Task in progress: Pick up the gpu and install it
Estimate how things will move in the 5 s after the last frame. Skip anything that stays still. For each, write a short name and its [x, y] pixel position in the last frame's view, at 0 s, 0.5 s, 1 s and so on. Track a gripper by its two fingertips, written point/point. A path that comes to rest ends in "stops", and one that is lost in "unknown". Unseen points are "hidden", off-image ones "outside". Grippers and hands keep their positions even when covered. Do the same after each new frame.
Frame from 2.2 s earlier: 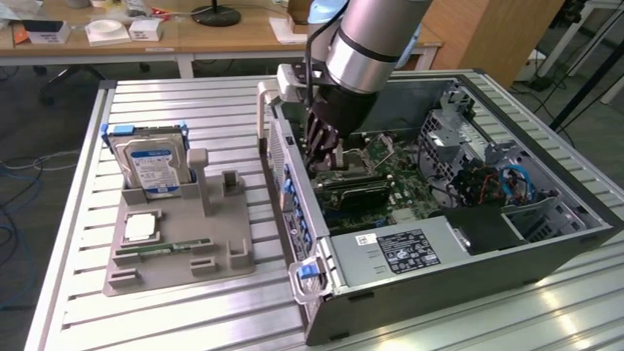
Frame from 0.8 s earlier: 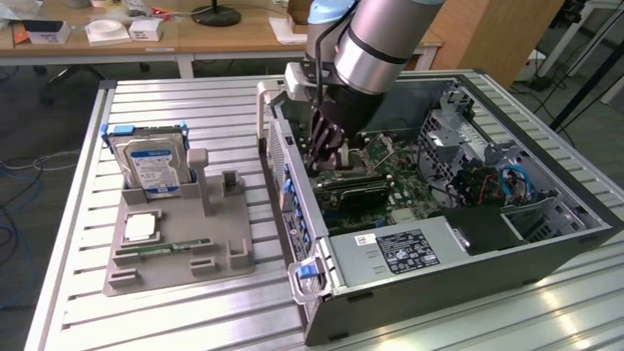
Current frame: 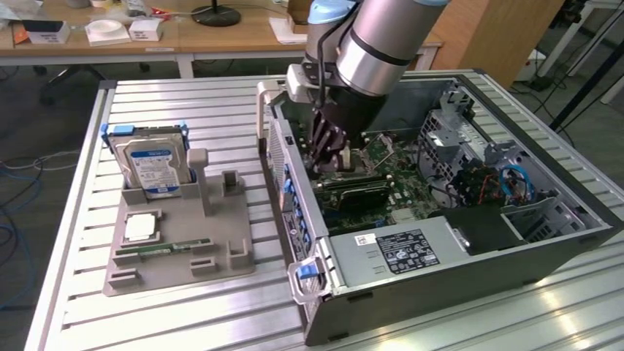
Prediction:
gripper: [311, 178]/[311, 178] [312, 181]/[312, 182] [311, 182]/[311, 182] [309, 182]/[309, 182] [308, 179]/[308, 179] [307, 179]/[308, 180] [307, 182]/[307, 183] [314, 182]/[314, 182] [328, 180]/[328, 180] [338, 179]/[338, 179] [341, 179]/[341, 179]

